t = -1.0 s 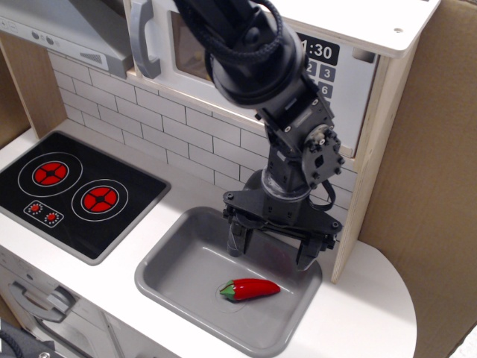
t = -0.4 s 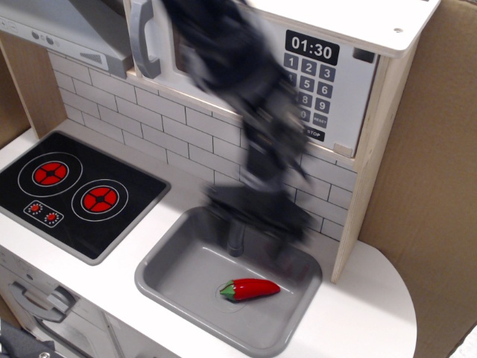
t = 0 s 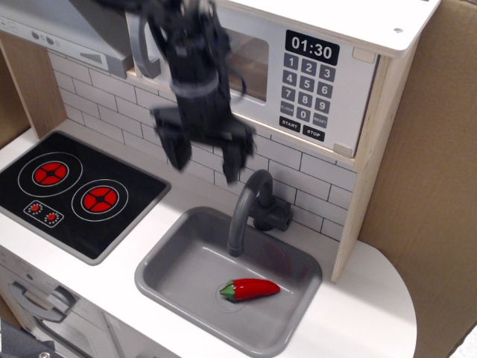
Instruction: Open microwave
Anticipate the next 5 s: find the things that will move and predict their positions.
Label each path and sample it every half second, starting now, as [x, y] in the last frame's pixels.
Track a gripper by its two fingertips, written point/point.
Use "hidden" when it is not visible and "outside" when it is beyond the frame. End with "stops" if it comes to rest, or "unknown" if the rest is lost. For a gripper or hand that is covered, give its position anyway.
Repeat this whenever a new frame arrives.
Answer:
white microwave door: [247, 66] [247, 66] [247, 66] [247, 66] [247, 66] [243, 72] [235, 79] [230, 84] [230, 84] [224, 96] [215, 116]
black robot gripper: [180, 169]/[232, 182] [135, 87]/[182, 99] [111, 56]/[156, 68] [113, 48]/[152, 59] [123, 47]/[148, 55] [113, 61]/[128, 67] [90, 72]/[114, 77] [67, 66]/[109, 67] outside outside [109, 89]/[164, 100]

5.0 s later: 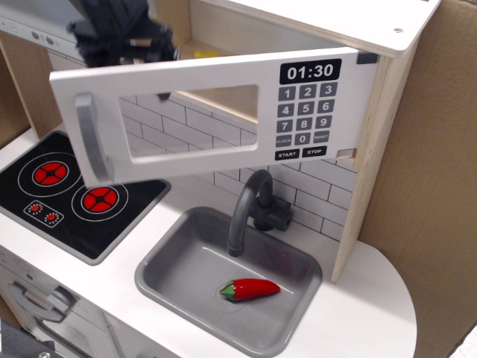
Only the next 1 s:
white microwave door: [215, 116] [222, 153] [234, 177]
black robot gripper: [109, 89]/[164, 100] [145, 134]/[199, 150] [168, 162]/[221, 179]

